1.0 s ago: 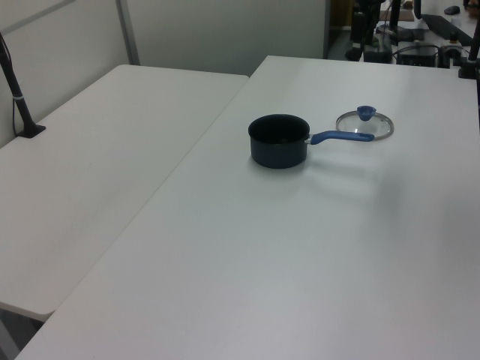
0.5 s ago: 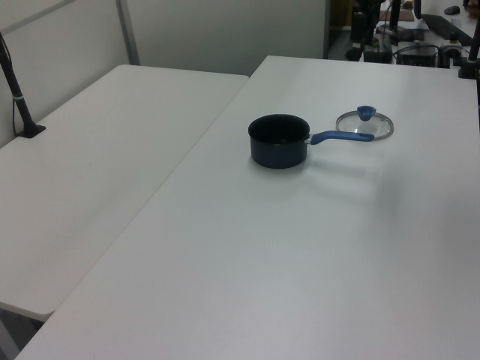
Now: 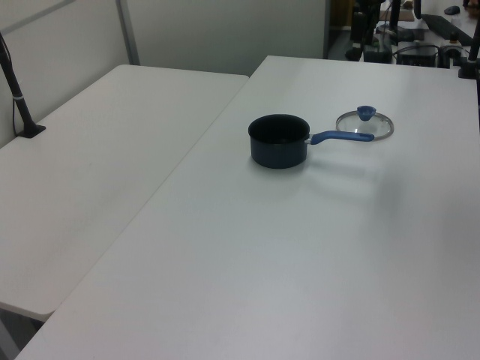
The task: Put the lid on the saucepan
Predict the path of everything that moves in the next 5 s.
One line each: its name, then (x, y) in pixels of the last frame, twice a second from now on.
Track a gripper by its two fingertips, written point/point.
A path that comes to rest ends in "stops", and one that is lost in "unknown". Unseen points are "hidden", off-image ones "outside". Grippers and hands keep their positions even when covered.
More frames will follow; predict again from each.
glass lid with blue knob: (365, 124) (365, 124) (365, 124) (365, 124) (365, 124) (363, 123) (355, 114) (322, 90) (292, 101) (280, 116) (279, 118)
gripper: (367, 45)/(357, 57) (367, 44)/(361, 56) (384, 56)/(387, 71) (383, 79)/(381, 95) (373, 98)/(367, 113) (370, 107)/(364, 122) (363, 106)/(356, 115) (331, 71)/(322, 78) (301, 92)/(288, 97) (289, 107)/(275, 114) (290, 105)/(276, 113)

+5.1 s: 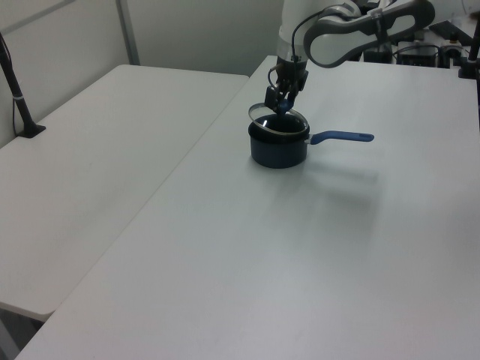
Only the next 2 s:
gripper: (289, 106)/(276, 114) (288, 113)/(274, 123) (305, 87)/(284, 101) (357, 35)/(337, 47) (375, 32)/(366, 44)

